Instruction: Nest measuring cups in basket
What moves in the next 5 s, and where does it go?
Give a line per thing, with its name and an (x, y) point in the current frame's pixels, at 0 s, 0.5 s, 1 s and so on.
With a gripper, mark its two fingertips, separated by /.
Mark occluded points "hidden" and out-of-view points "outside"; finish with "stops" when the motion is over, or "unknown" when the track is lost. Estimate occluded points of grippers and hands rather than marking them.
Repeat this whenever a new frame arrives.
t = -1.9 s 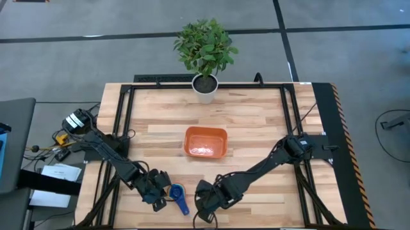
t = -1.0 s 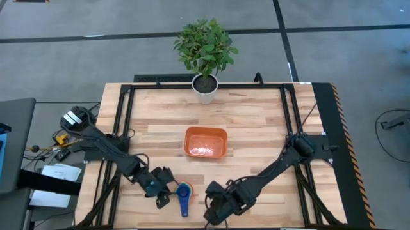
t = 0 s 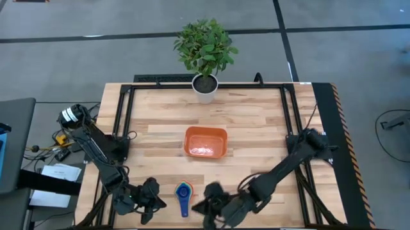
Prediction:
robot's left gripper: (167, 206)/(167, 206) (169, 201)/(169, 201) (168, 208)/(168, 208) (174, 211)/(174, 211) (178, 206)/(178, 206) (183, 200)/(183, 200) (178, 208)/(178, 208) (184, 201)/(184, 201) (182, 202)/(182, 202) (184, 198)/(184, 198) (184, 199)/(184, 199)
robot's right gripper: (192, 212)/(192, 210) (212, 183)/(212, 183) (200, 207)/(201, 204) (188, 210)/(192, 207) (186, 210)/(191, 206) (185, 211)/(190, 208) (186, 210)/(191, 207) (185, 208)/(190, 204) stops

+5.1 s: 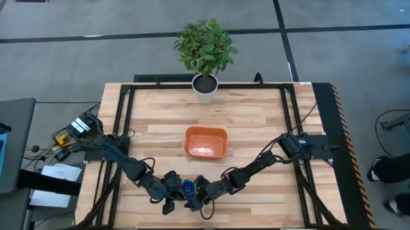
nested colorful measuring cups: (190, 193) (189, 193) (188, 193) (186, 192) (189, 184) (201, 168) (211, 153) (209, 148) (200, 148) (199, 135) (195, 145)
orange plastic basket: (206, 142) (206, 142) (206, 142) (206, 142) (206, 142) (206, 142) (206, 142) (203, 138) (196, 130) stops
robot's left gripper: (184, 199)/(184, 199) (184, 199)/(184, 199) (185, 200)/(185, 200) (180, 196)/(180, 196) (173, 176)/(173, 176) (173, 173)/(173, 173) (173, 172)/(173, 172) (173, 170)/(173, 170) (173, 168)/(173, 168) (175, 163)/(175, 163) (176, 159)/(176, 159)
robot's right gripper: (184, 207)/(189, 203) (184, 207)/(187, 204) (185, 206)/(186, 205) (183, 207)/(184, 206) (183, 199)/(183, 199) (195, 181)/(195, 181) (204, 166)/(204, 165) (200, 157)/(200, 157) (191, 156)/(192, 156) (189, 144)/(190, 144) (186, 152)/(187, 152)

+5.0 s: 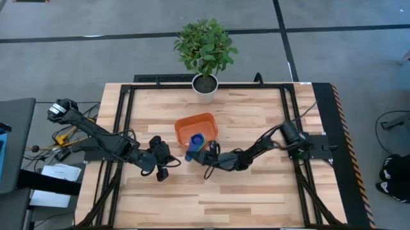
nested colorful measuring cups: (195, 145) (192, 142) (191, 140) (191, 139) (190, 141) (186, 143) (186, 151) (187, 152) (189, 152) (193, 147) (197, 141)
orange plastic basket: (196, 130) (196, 130) (196, 131) (197, 133) (197, 134) (195, 135) (195, 142) stops
robot's left gripper: (176, 159)/(176, 159) (175, 160)/(175, 160) (175, 160)/(175, 160) (174, 160)/(174, 160) (173, 162)/(173, 162) (173, 162)/(173, 162) (173, 163)/(173, 163) (173, 163)/(173, 163) (172, 166)/(172, 166) stops
robot's right gripper: (186, 152)/(187, 152) (182, 151)/(183, 152) (182, 143)/(183, 144) (183, 141)/(183, 143) (182, 143)/(182, 146) (182, 151)/(182, 154) (184, 159)/(184, 163) (188, 165)/(188, 168) (193, 163)/(193, 164) (196, 160)/(197, 162) (196, 154)/(197, 156)

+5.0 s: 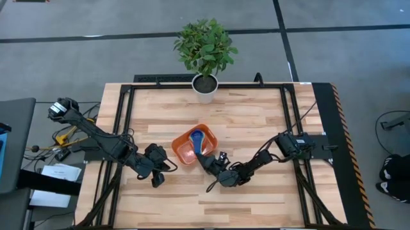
nested colorful measuring cups: (197, 141) (197, 144) (197, 146) (197, 145) (197, 144) (197, 143) (197, 143) (200, 141) (202, 139) (202, 140) (193, 158)
orange plastic basket: (195, 144) (195, 144) (195, 144) (194, 146) (193, 147) (193, 148) (193, 148) (196, 144) (197, 143) (197, 143) (188, 156)
robot's left gripper: (171, 168)/(171, 168) (171, 168)/(171, 168) (170, 169)/(170, 169) (170, 170)/(170, 170) (170, 170)/(170, 170) (167, 166)/(167, 166) (170, 159)/(170, 159) (176, 142)/(176, 142) (178, 130)/(178, 130) (179, 124)/(179, 124) (181, 134)/(181, 134)
robot's right gripper: (196, 154)/(197, 156) (194, 159)/(194, 162) (191, 160)/(192, 163) (190, 158)/(191, 161) (188, 159)/(188, 162) (192, 165)/(192, 167) (197, 157)/(196, 157) (204, 146)/(206, 145) (214, 121)/(218, 119) (209, 124)/(211, 123) (216, 139)/(219, 138)

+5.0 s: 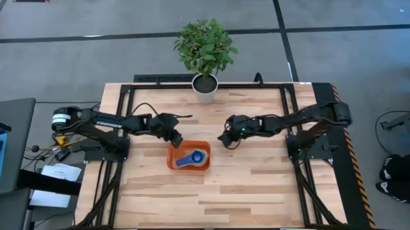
nested colorful measuring cups: (193, 158) (193, 159) (202, 162) (205, 163) stops
orange plastic basket: (188, 156) (189, 156) (201, 160) stops
robot's left gripper: (181, 134)/(181, 134) (174, 140)/(174, 140) (185, 146)/(185, 146) (191, 143)/(191, 143) (201, 145)/(201, 145) (202, 142)/(202, 142) (180, 127)/(180, 127) (177, 130)/(177, 130) (174, 129)/(174, 129) (165, 132)/(165, 132) (165, 137)/(165, 137)
robot's right gripper: (216, 139)/(219, 138) (233, 136)/(235, 134) (239, 140)/(241, 138) (246, 144)/(245, 142) (266, 151)/(265, 150) (254, 148)/(254, 148) (259, 137)/(259, 137) (264, 133)/(264, 133) (262, 137)/(262, 137) (260, 141)/(259, 141) (258, 138)/(258, 137)

